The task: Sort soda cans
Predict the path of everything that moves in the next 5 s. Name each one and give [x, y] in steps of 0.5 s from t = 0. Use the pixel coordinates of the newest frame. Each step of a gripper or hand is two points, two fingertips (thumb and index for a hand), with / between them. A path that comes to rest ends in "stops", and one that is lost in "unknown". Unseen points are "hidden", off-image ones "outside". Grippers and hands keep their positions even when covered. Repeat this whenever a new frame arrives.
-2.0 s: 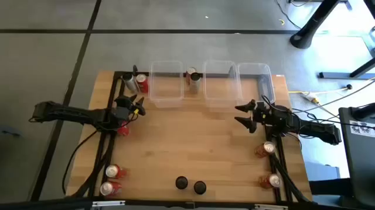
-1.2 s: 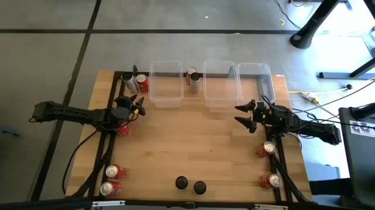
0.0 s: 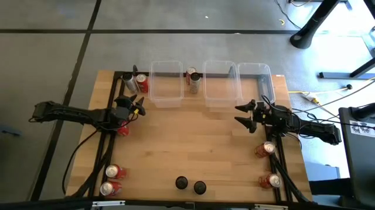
robot's left gripper: [137, 95]/[144, 98] [137, 95]/[144, 98] [137, 95]/[144, 98] [137, 95]/[144, 98] [139, 97]/[145, 99] [140, 97]/[146, 99] [142, 96]/[147, 99] [150, 94]/[154, 100] stops
robot's right gripper: [234, 117]/[235, 108] [234, 117]/[235, 108] [234, 117]/[235, 108] [234, 117]/[235, 108] [235, 117]/[235, 107] [235, 115]/[236, 105] [235, 113]/[237, 103] [242, 119]/[241, 107] [248, 116]/[247, 103] [243, 115]/[243, 105] [245, 132]/[244, 124]

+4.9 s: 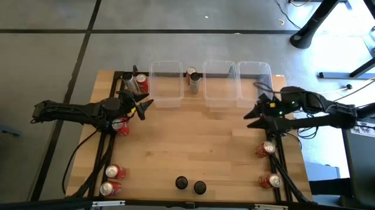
red soda can: [265, 149] [265, 149] [265, 149] [265, 149] [265, 149] [265, 149] [264, 151] [264, 151] [252, 142] [235, 115] [226, 92]
robot's right gripper: [246, 128]/[243, 120] [252, 138]/[255, 126] [258, 145]/[262, 132] [267, 147]/[270, 134] [267, 149]/[269, 135] [266, 153]/[269, 140] [266, 156]/[268, 143] [265, 155]/[267, 144] [255, 148]/[258, 137] [239, 119]/[244, 108] [226, 93]/[233, 84]

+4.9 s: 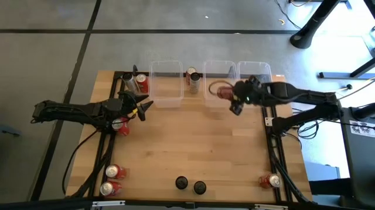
red soda can: [227, 93] [221, 90] [215, 86] [213, 81] [212, 80] [211, 78] stops
robot's right gripper: [229, 97]/[236, 88] [219, 87]/[226, 79] [216, 91]/[222, 84] [216, 81]/[223, 74] [213, 82]/[220, 76] [211, 80]/[219, 73] [210, 77]/[220, 69] [223, 86]/[232, 76] [243, 116]/[250, 104] [249, 140]/[253, 126] [257, 160]/[262, 145]

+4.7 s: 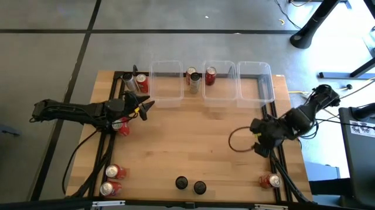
robot's right gripper: [252, 148]/[256, 134] [263, 167]/[267, 152] [263, 177]/[269, 162] [271, 185]/[276, 169] [274, 186]/[277, 169] [273, 188]/[277, 171] [278, 189]/[281, 172] [272, 193]/[274, 176] [268, 193]/[271, 177] [266, 192]/[269, 176] [261, 185]/[264, 173]

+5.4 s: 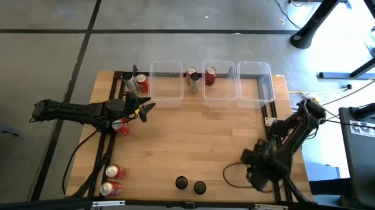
red soda can: hidden [222, 103] [222, 88] [222, 78] stops
hand on the right: outside outside outside outside [237, 207]/[254, 204] [235, 205]/[252, 201] [232, 202]/[249, 197] [232, 201]/[249, 196] [233, 203]/[251, 198] [239, 207]/[258, 204] outside
robot's right gripper: [248, 163]/[252, 151] [230, 123]/[236, 113] [220, 87]/[228, 78] [220, 80]/[228, 73] [221, 80]/[228, 73] [220, 83]/[226, 76] [220, 86]/[226, 77] [220, 85]/[226, 76] [220, 87]/[227, 76] [222, 81]/[229, 70] [222, 80]/[230, 68]

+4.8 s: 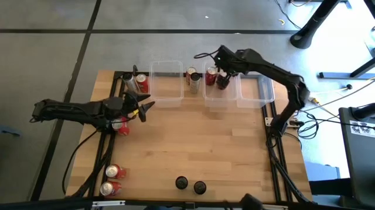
robot's left gripper: [151, 95]/[155, 102] [148, 91]/[152, 97] [139, 91]/[144, 98] [142, 96]/[145, 104] [139, 95]/[144, 104] [132, 95]/[141, 107] [123, 100]/[133, 110] [119, 103]/[129, 114] [113, 108]/[123, 117] [113, 111]/[124, 120] [118, 110]/[125, 118]
robot's right gripper: [222, 78]/[231, 67] [220, 85]/[228, 72] [216, 104]/[221, 90] [216, 107]/[222, 94] [215, 107]/[221, 94] [215, 107]/[221, 94] [213, 107]/[220, 94] stops

